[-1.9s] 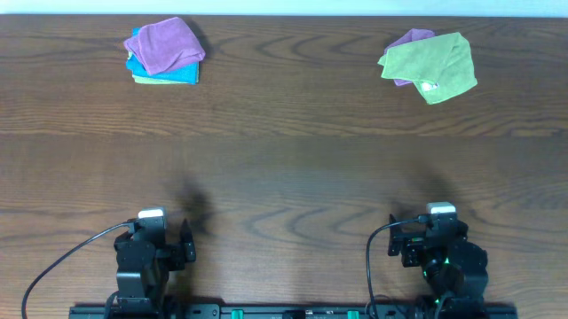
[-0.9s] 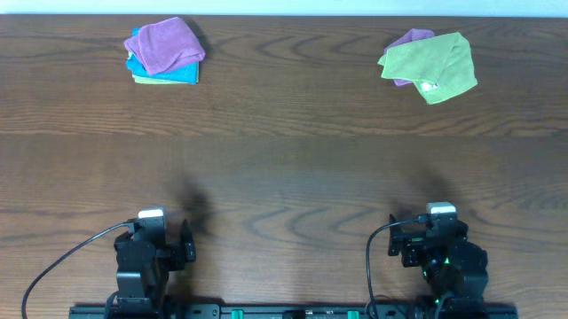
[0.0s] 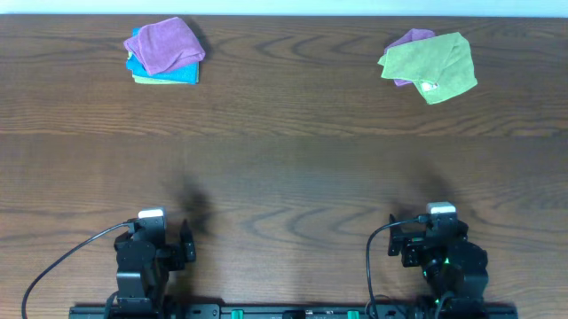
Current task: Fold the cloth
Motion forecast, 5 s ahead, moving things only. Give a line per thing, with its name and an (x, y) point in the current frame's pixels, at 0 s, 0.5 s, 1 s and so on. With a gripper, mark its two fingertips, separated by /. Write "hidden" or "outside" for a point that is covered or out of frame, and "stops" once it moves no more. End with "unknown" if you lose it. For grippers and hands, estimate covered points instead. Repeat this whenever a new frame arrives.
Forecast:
green cloth: (433, 66) (433, 66) (433, 66) (433, 66) (433, 66) (432, 66) (430, 66) (402, 103) (363, 146) (280, 206) (294, 181)
robot's right gripper: (391, 217)/(437, 213) (397, 207)/(444, 202) (428, 119)/(477, 124) (432, 73)/(475, 80) (420, 67)/(458, 73) (426, 70)/(437, 72) (429, 66)/(429, 66) (443, 51)/(443, 51) (382, 131)/(382, 131) (298, 179)/(298, 179) (333, 116)/(361, 106)

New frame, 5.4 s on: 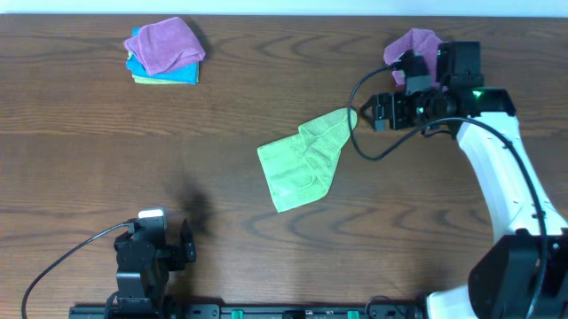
green cloth: (305, 161) (305, 161) (305, 161) (305, 161) (305, 161) (307, 156) (311, 147) (311, 141) stops
robot's right gripper: (360, 112)/(394, 107) (321, 141)/(345, 122) (320, 147)/(337, 125) (308, 144)/(322, 122) (311, 134)/(316, 126) (312, 114)/(312, 114) (342, 75)/(342, 75) (365, 88)/(390, 75) (332, 102)/(358, 85) (296, 132)/(314, 112) (304, 140)/(317, 125)

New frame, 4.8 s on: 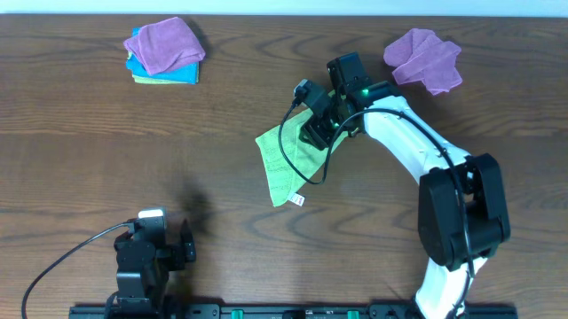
green cloth: (311, 141) (311, 141) (311, 141) (311, 141) (313, 145) (319, 150) (332, 157) (337, 161) stops
robot's left gripper: (141, 225)/(185, 222) (141, 225)/(185, 222) (141, 225)/(185, 222) (141, 225)/(185, 222) (140, 225)/(184, 222) (139, 225)/(183, 222) (145, 220)/(189, 219) (162, 212)/(204, 210) (226, 179)/(254, 164) (254, 195)/(277, 176) (276, 204)/(298, 183)
robot's right gripper: (301, 139)/(315, 122) (305, 140)/(318, 126) (302, 144)/(313, 132) (311, 137)/(311, 137) (344, 158)/(344, 158) (369, 179)/(369, 179) (392, 197)/(395, 196) (377, 176)/(398, 170) (383, 170)/(402, 168) (396, 177)/(413, 179) (396, 178)/(413, 180)

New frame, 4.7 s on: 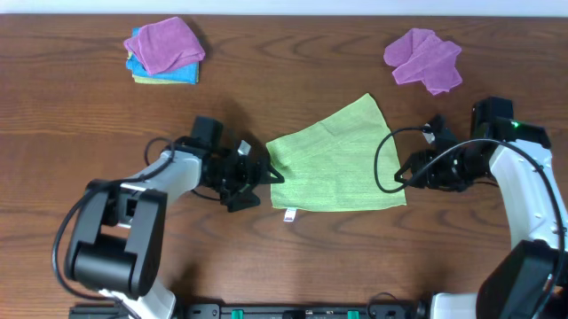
green cloth: (337, 161) (339, 161) (338, 160) (337, 159) (335, 159) (335, 149) (332, 103) (327, 77) (320, 80) (315, 107) (312, 132)
robot's left gripper: (261, 201)/(284, 181) (285, 202)/(303, 184) (292, 193)/(292, 193) (288, 190)/(288, 189) (286, 188)/(286, 188) (286, 188)/(287, 188) (289, 102)/(289, 102) (265, 31)/(266, 31) (259, 44)/(259, 44) (252, 126)/(253, 125) (250, 159)/(250, 159)
robot's right gripper: (397, 177)/(413, 180) (395, 179)/(412, 182) (388, 185)/(404, 187) (391, 192)/(408, 195) (389, 198)/(406, 203) (386, 201)/(386, 201) (398, 126)/(398, 126) (393, 50)/(393, 50) (384, 73)/(384, 73) (382, 117)/(382, 117) (375, 158)/(375, 158)

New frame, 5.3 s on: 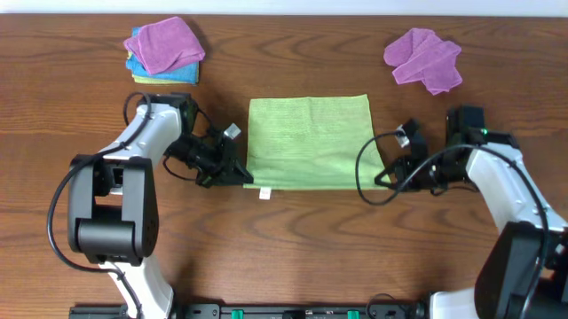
green cloth: (312, 144) (315, 135) (316, 126) (317, 122) (318, 120) (318, 120) (318, 120) (317, 120) (317, 120) stops
robot's left gripper: (252, 183)/(252, 182) (258, 164)/(259, 164) (258, 120)/(259, 120) (253, 107)/(253, 107) (251, 113)/(251, 113) (251, 98)/(255, 95) (274, 103)/(284, 98) (270, 116)/(277, 113) (269, 117)/(275, 115) (268, 118)/(274, 116) (268, 119)/(271, 118)
robot's right gripper: (377, 181)/(377, 181) (381, 151)/(381, 151) (378, 115)/(378, 115) (374, 101)/(374, 101) (366, 105)/(366, 105) (350, 110)/(378, 109) (376, 98)/(408, 107) (373, 106)/(401, 121) (365, 124)/(387, 143) (343, 109)/(356, 120) (347, 117)/(347, 117)

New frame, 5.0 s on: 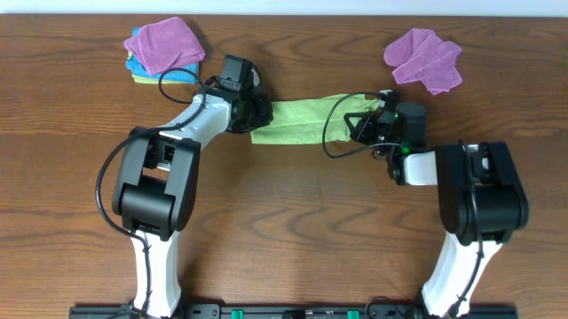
green cloth: (312, 121) (311, 115) (294, 115) (280, 117) (274, 119) (270, 121) stops
robot's left gripper: (268, 119)/(271, 118) (267, 119)/(270, 118) (267, 119)/(269, 118) (259, 111)/(260, 111) (244, 92)/(244, 92) (238, 91)/(239, 91) (236, 90)/(236, 90) (226, 83)/(226, 83) (223, 85)/(226, 83) (208, 118)/(220, 110) (223, 139)/(232, 130)
robot's right gripper: (347, 117)/(347, 117) (343, 104)/(343, 104) (308, 101)/(308, 101) (287, 110)/(287, 110) (280, 115)/(280, 115) (263, 122)/(269, 119) (245, 113)/(256, 105) (236, 113)/(249, 103) (242, 115)/(257, 104) (324, 94)/(356, 89) (384, 136)/(418, 131)

